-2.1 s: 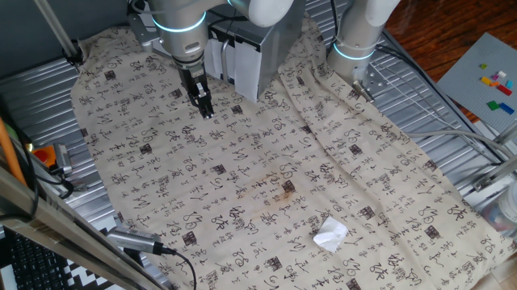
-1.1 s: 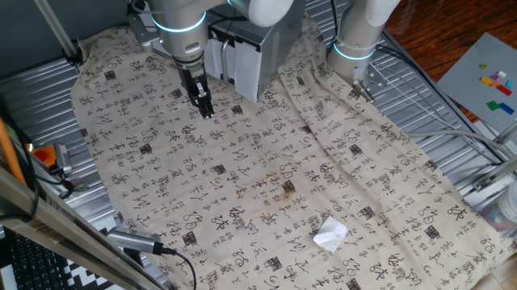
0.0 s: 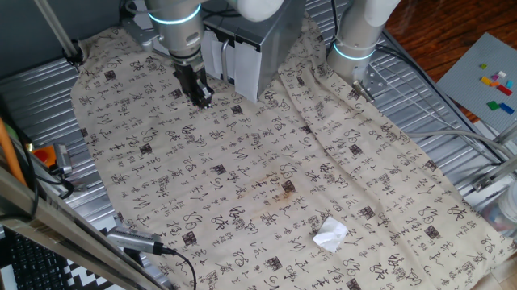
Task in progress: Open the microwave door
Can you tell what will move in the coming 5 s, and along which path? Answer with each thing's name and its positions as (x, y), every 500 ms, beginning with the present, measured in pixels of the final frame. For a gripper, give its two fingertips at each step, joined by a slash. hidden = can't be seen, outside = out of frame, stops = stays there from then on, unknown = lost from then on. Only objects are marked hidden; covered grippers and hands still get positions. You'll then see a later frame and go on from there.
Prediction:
gripper: (205, 112)/(195, 103) (200, 108)/(200, 107) (196, 98)/(196, 98) (198, 82)/(197, 81) (207, 74)/(202, 70) (218, 68)/(208, 62) (223, 61)/(213, 55) (225, 58)/(220, 55) stops

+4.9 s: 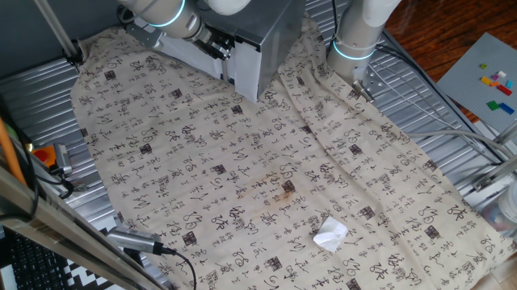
microwave door with metal handle: (190, 41) (189, 41) (189, 41) (188, 41) (185, 43) (181, 46) (178, 50) (174, 53) stops
gripper: (225, 57)/(222, 56) (225, 58)/(222, 56) (224, 59)/(221, 57) (223, 59)/(220, 57) (218, 63)/(216, 61) (209, 70)/(206, 68) (200, 73)/(191, 67) (188, 81)/(168, 67) (175, 84)/(156, 70) (173, 85)/(162, 75) (173, 94)/(172, 92)

